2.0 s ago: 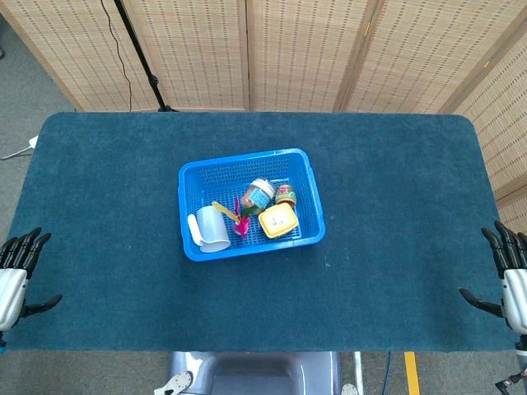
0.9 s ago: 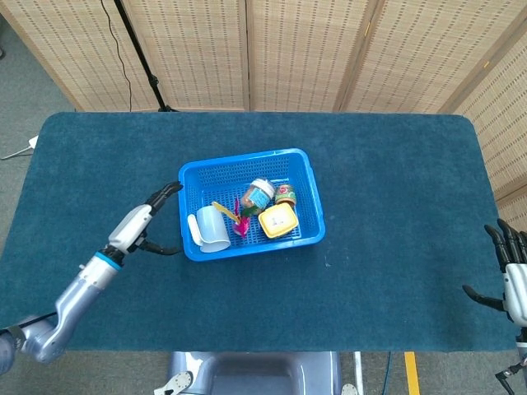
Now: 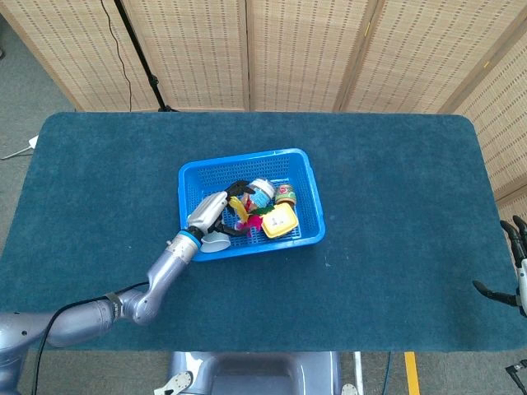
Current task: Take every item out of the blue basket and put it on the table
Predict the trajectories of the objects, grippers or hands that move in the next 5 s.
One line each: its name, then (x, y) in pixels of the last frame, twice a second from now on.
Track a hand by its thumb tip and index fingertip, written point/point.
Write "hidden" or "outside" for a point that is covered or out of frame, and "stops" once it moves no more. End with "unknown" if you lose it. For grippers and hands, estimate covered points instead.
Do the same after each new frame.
colourful feather shuttlecock: (248, 216) (238, 202) (181, 167) (116, 148) (126, 141) stops
left robot hand: (248, 231)/(254, 192) (238, 214)/(246, 200) (180, 186)/(190, 170) (121, 173)/(128, 149) (151, 201)/(156, 146) (196, 232)/(214, 174) (251, 240)/(266, 186) (276, 238)/(286, 184) (282, 238)/(291, 185) (284, 235)/(289, 204) (283, 230)/(285, 209)
right robot hand: (473, 281)/(501, 221) (474, 282)/(502, 221) (467, 286)/(491, 225) (457, 291)/(478, 229) (452, 293)/(470, 231) (453, 291)/(472, 229) (460, 286)/(482, 225) (465, 283)/(489, 223) (463, 284)/(486, 224) (461, 285)/(483, 224) (459, 286)/(482, 225)

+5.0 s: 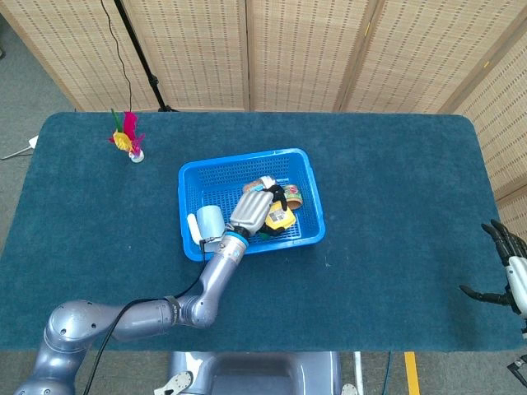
green tub with yellow lid: (276, 218) (259, 197) (198, 166) (144, 185) (110, 198) (104, 194) stops
left robot hand: (283, 230)/(285, 209) (267, 209)/(267, 188) (209, 178)/(206, 156) (141, 175)/(140, 164) (139, 191)/(135, 154) (163, 216)/(165, 161) (179, 243)/(197, 192) (184, 244)/(207, 198) (189, 240)/(215, 195) (200, 241)/(227, 197) (203, 235)/(228, 193)
right robot hand: (459, 286)/(482, 225) (457, 288)/(478, 226) (453, 291)/(473, 228) (442, 298)/(456, 234) (438, 299)/(451, 236) (441, 298)/(455, 234) (444, 298)/(459, 234) stops

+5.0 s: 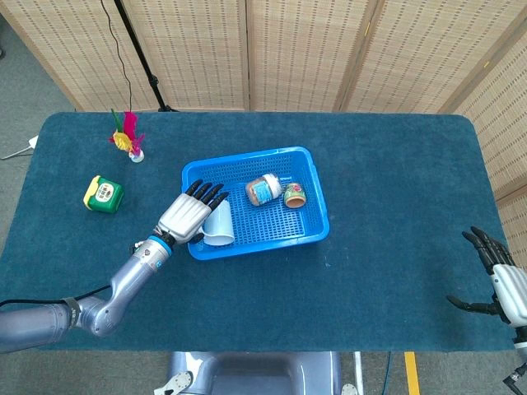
blue plastic basket: (255, 202) (251, 203) (242, 205) (237, 206) stops
pale blue mug: (217, 223) (212, 216) (200, 204) (184, 187) (151, 183) (138, 217) (128, 237) (124, 240) stops
white-lidded jar with blue label: (263, 190) (260, 191) (251, 192) (246, 191) (246, 192) (246, 192) (246, 192) (246, 192) (246, 192) (248, 192) (250, 194)
small painted clay pot: (295, 195) (291, 196) (282, 197) stops
left robot hand: (203, 235)/(228, 193) (205, 233)/(226, 200) (202, 229)/(212, 213) (194, 219)/(202, 195) (163, 214)/(169, 186) (135, 242)/(147, 201) (131, 242)/(142, 188) (167, 230)/(180, 172) (215, 223)/(231, 169) (239, 223)/(254, 173) (245, 221)/(259, 176)
right robot hand: (446, 296)/(462, 233) (446, 296)/(462, 233) (446, 296)/(461, 233) (447, 298)/(462, 233) (445, 300)/(459, 235) (441, 303)/(455, 238) (441, 304)/(455, 238) (444, 303)/(459, 237) (449, 297)/(467, 232) (454, 291)/(473, 228) (455, 290)/(475, 228)

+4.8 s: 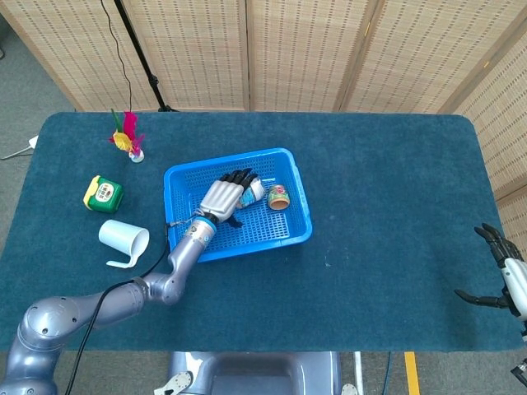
white-lidded jar with blue label: (249, 193) (251, 195) (251, 191) (220, 185) (150, 190) (135, 204) (138, 207) stops
left robot hand: (242, 224)/(257, 175) (249, 216)/(262, 177) (251, 210)/(263, 170) (220, 206)/(230, 165) (153, 214)/(156, 169) (131, 223)/(126, 170) (115, 229)/(104, 170) (80, 246)/(57, 182) (68, 253)/(40, 187) (66, 254)/(38, 188) (70, 254)/(43, 189)
right robot hand: (455, 290)/(474, 228) (457, 289)/(477, 227) (457, 289)/(478, 227) (454, 294)/(474, 229) (447, 301)/(464, 235) (442, 299)/(455, 233) (420, 274)/(423, 206) (354, 241)/(341, 175) (303, 220)/(286, 166) (274, 212)/(256, 170) (274, 215)/(255, 178)

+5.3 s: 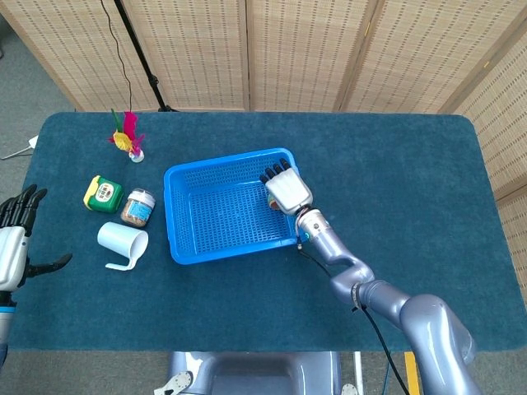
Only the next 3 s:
small painted clay pot: (278, 197) (280, 198) (282, 200) (275, 184) (327, 165) (387, 199) (378, 232)
left robot hand: (72, 254)/(47, 190) (72, 254)/(47, 190) (73, 253)/(48, 189) (77, 258)/(53, 193) (81, 264)/(60, 198) (81, 273)/(62, 208) (80, 280)/(62, 216)
right robot hand: (278, 211)/(260, 177) (280, 211)/(265, 180) (279, 211)/(268, 184) (278, 195)/(260, 166) (330, 173)/(319, 143) (388, 202)/(380, 169) (373, 221)/(362, 170)

